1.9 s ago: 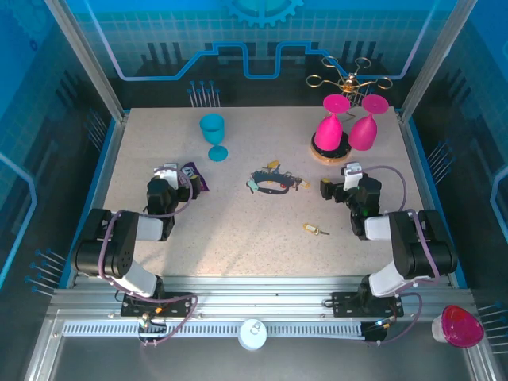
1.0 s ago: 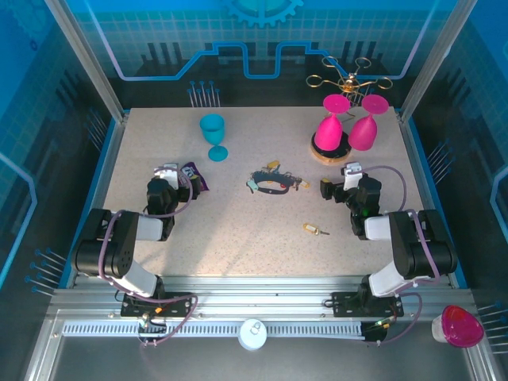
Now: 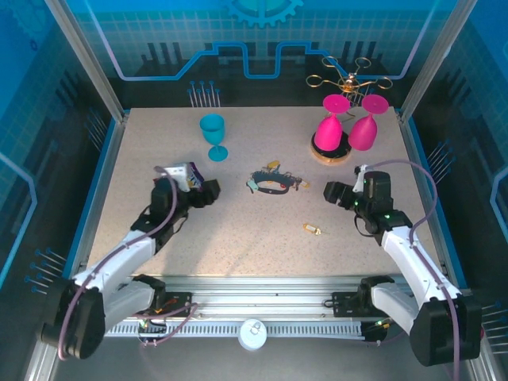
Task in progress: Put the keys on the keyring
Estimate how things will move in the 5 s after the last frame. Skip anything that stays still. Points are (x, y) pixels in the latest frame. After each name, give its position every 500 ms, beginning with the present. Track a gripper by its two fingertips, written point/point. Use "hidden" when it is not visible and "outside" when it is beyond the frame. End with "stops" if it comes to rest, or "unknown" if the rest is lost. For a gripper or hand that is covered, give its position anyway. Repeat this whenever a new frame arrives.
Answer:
metal keyring holder with tagged keys: (274, 181) (274, 181) (274, 181) (274, 181) (274, 181) (274, 181) (274, 181) (273, 183) (273, 184) (271, 186) (262, 197)
robot's left gripper: (192, 183)/(215, 181) (246, 166)/(264, 164) (248, 171)/(259, 172) (245, 172)/(258, 172) (248, 175)/(257, 173) (251, 179)/(254, 178) (249, 186)/(249, 186) (254, 182)/(265, 181) (270, 187)/(281, 187) (264, 195)/(275, 194) (238, 206)/(249, 205)
robot's right gripper: (329, 187)/(349, 193) (319, 206)/(339, 212) (322, 204)/(342, 209) (324, 204)/(344, 209) (327, 203)/(347, 208) (329, 204)/(348, 209) (330, 205)/(350, 211) (330, 206)/(350, 211) (331, 207)/(351, 212) (331, 207)/(352, 212) (310, 210)/(330, 209)

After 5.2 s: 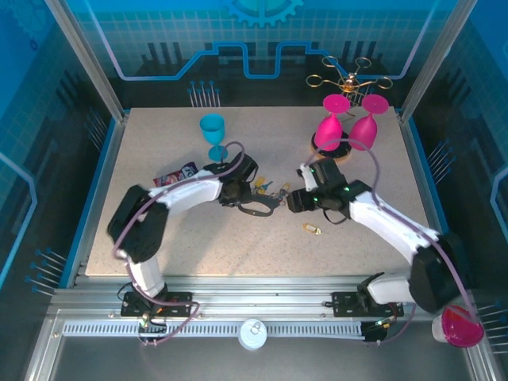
robot's left gripper: (232, 199)/(244, 198) (212, 192)/(224, 188) (203, 194)/(216, 188) (202, 193)/(215, 188) (201, 193)/(213, 188) (199, 193)/(211, 187) (198, 192)/(210, 186) (193, 188)/(208, 183) (211, 163)/(225, 169) (243, 176)/(246, 182) (253, 190)/(253, 191)
robot's right gripper: (291, 202)/(307, 198) (272, 181)/(283, 182) (271, 188)/(277, 191) (270, 190)/(276, 193) (269, 192)/(274, 195) (270, 193)/(272, 194) (270, 193)/(272, 194) (267, 187)/(268, 187) (264, 177)/(264, 177) (263, 183)/(263, 183) (260, 185)/(260, 185)

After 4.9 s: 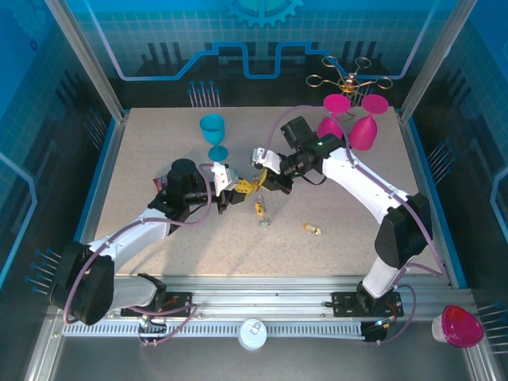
metal keyring holder with tagged keys: (260, 198) (260, 202) (257, 206) (256, 206) (257, 209) (254, 207) (256, 207) (255, 211) (255, 213) (254, 205) (254, 206)
robot's left gripper: (253, 188)/(253, 189) (253, 192)/(254, 197) (253, 190)/(255, 199) (253, 193)/(254, 194) stops
robot's right gripper: (261, 186)/(261, 185) (260, 189)/(260, 189) (255, 192)/(255, 192) (254, 193)/(254, 192) (252, 197)/(251, 190) (261, 201)/(261, 193) (255, 194)/(255, 192) (255, 198)/(255, 197) (256, 206)/(256, 199) (258, 203)/(258, 196) (257, 198)/(257, 197)

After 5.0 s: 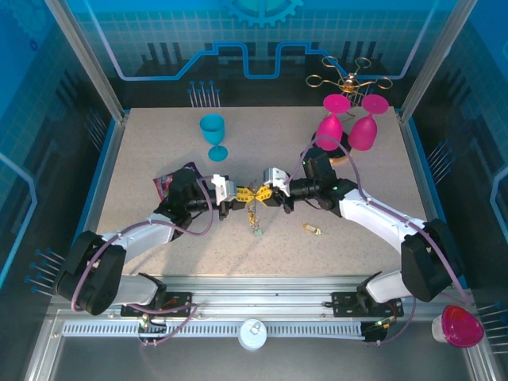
metal keyring holder with tagged keys: (254, 206) (255, 211) (252, 212) (252, 213) (252, 214) stops
key with yellow tag: (314, 229) (314, 229) (314, 229) (314, 229) (314, 229) (314, 229) (314, 229) (314, 229) (314, 229) (313, 229) (292, 219)
robot's right gripper: (257, 198)/(257, 197) (257, 201)/(257, 200) (257, 204)/(257, 199) (278, 205)/(284, 194) (299, 193)/(306, 191) (312, 229)/(323, 229) (314, 225)/(323, 229) (314, 229)/(320, 234) (314, 230)/(317, 232) (315, 229)/(316, 229) (282, 199)/(282, 199)

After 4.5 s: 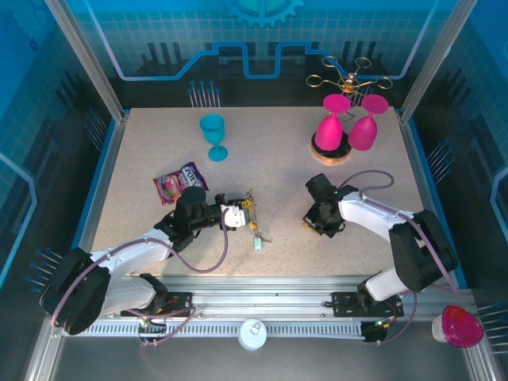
key with yellow tag: (313, 229) (292, 219) (271, 209) (264, 209) (260, 210) (258, 209) (260, 212) (262, 215) (262, 213) (263, 206) (261, 214)
robot's right gripper: (315, 228)/(315, 229) (281, 199)/(282, 199) (270, 203)/(270, 203) (263, 211)/(263, 210) (263, 207)/(263, 206) (260, 205)/(260, 205) (270, 201)/(276, 191) (265, 212)/(266, 204) (261, 208)/(261, 206) (261, 200)/(261, 200) (262, 214)/(262, 208)

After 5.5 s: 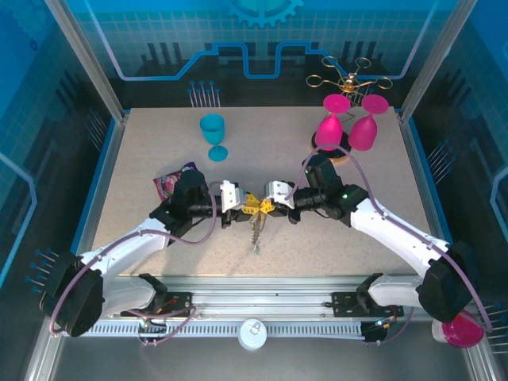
metal keyring holder with tagged keys: (258, 221) (257, 219) (256, 216) (260, 216) (263, 221) (262, 216) (262, 212) (263, 216) (263, 218) (263, 211) (262, 210)
robot's left gripper: (259, 204)/(260, 210) (260, 207)/(260, 207) (260, 204)/(260, 205) (261, 202)/(261, 202) (262, 208)/(262, 208) (263, 201)/(263, 202) (263, 198)/(264, 202) (262, 204)/(262, 204) (263, 204)/(263, 204) (264, 199)/(264, 200) (264, 193)/(265, 198)
robot's right gripper: (262, 209)/(262, 208) (263, 212)/(263, 206) (262, 206)/(262, 205) (264, 203)/(263, 202) (266, 209)/(266, 203) (265, 204)/(266, 201) (267, 200)/(267, 200) (265, 205)/(265, 204) (268, 208)/(269, 198) (267, 200)/(267, 199) (267, 197)/(267, 196)

